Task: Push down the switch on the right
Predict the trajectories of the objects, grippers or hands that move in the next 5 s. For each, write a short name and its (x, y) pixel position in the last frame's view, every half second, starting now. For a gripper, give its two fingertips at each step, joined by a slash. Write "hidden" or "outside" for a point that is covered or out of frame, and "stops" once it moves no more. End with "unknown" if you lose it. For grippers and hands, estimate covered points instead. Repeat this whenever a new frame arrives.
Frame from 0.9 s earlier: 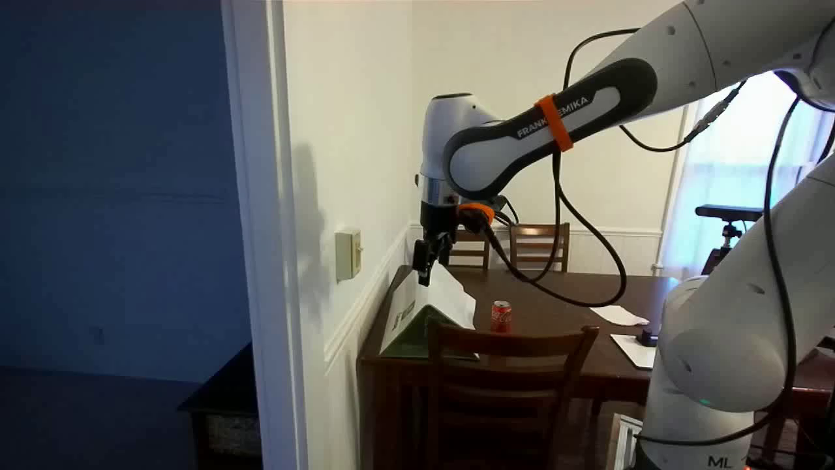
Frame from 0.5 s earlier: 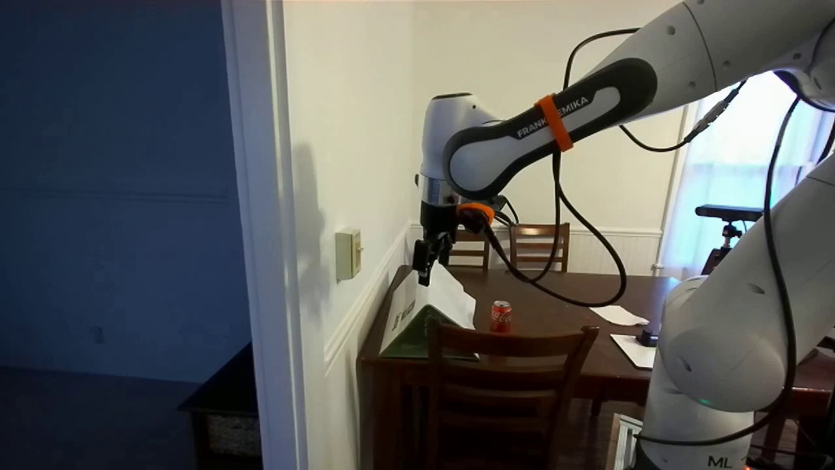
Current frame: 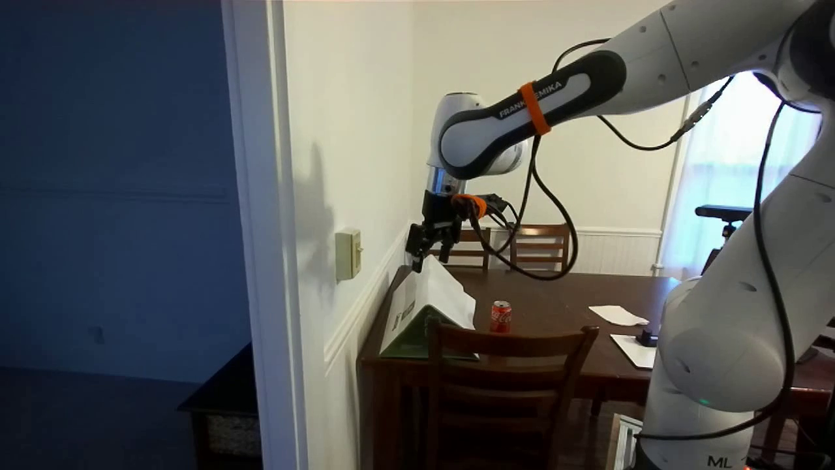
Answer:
gripper: (442, 260)/(417, 269) (434, 257)/(406, 260) (424, 261)/(395, 250) (419, 272)/(392, 256) (419, 274)/(393, 259) (403, 272)/(380, 250) (396, 272)/(376, 246) (389, 271)/(372, 243) (385, 274)/(369, 246) stops

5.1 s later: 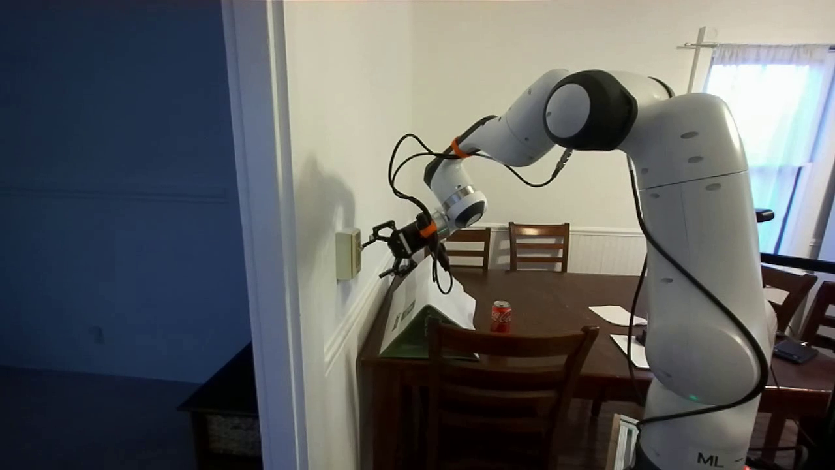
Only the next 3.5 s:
gripper: (380, 277)/(363, 249) (379, 277)/(363, 250) (379, 284)/(362, 257) (381, 298)/(363, 273) (397, 281)/(375, 261) (423, 246)/(398, 237) (439, 219)/(416, 217) (451, 212)/(430, 213)

